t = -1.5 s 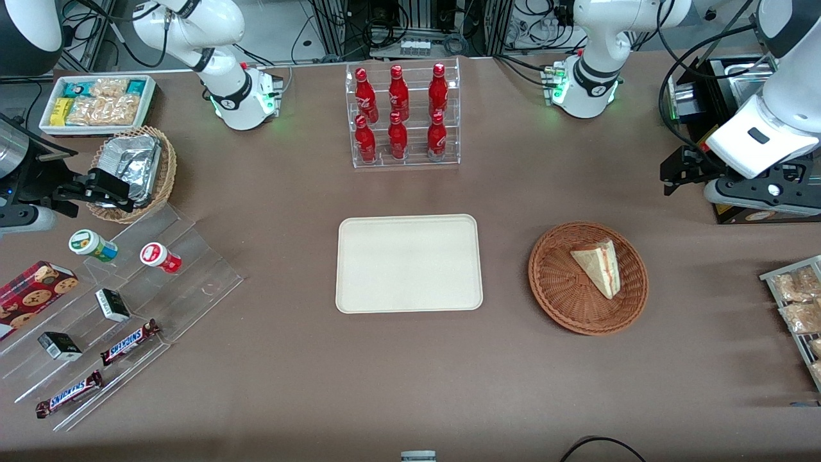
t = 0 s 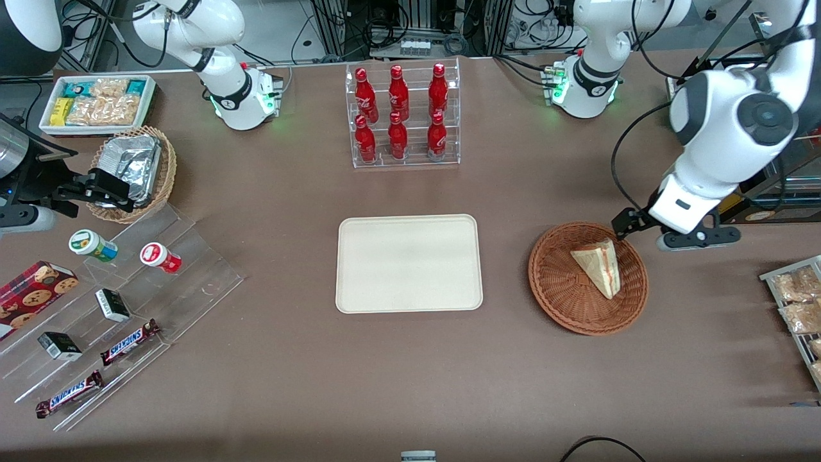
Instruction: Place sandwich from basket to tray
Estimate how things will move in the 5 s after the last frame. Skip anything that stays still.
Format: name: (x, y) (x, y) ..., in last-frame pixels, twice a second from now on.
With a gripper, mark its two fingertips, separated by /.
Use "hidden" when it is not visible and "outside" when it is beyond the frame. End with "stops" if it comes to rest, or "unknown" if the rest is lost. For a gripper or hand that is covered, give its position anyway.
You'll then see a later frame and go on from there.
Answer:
triangular sandwich: (598, 267) (598, 267) (598, 267) (598, 267) (592, 265) (578, 260) (564, 255) (531, 253) (494, 252) (460, 252) (451, 255)
gripper: (620, 236)/(662, 232) (607, 241)/(643, 233) (597, 244)/(627, 232) (591, 254)/(620, 243) (597, 257)/(609, 252) (607, 250)/(612, 248) (581, 239)/(587, 238) (519, 227)/(525, 228) (478, 229)/(484, 229) (457, 229)/(463, 228) (448, 235)/(453, 235)

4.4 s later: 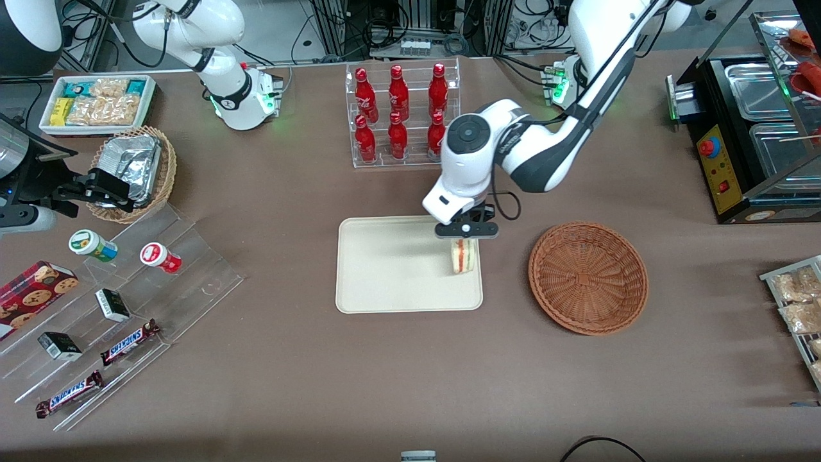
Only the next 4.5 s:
triangular sandwich: (462, 252) (452, 254) (442, 258) (439, 263) stops
gripper: (460, 228)/(466, 228) (447, 233)/(453, 233) (441, 237)/(447, 237) (440, 244)/(446, 244) (434, 249)/(446, 249) (420, 246)/(455, 245) (431, 234)/(470, 230) (462, 231)/(504, 224) (533, 223)/(581, 215) (619, 221)/(671, 216)

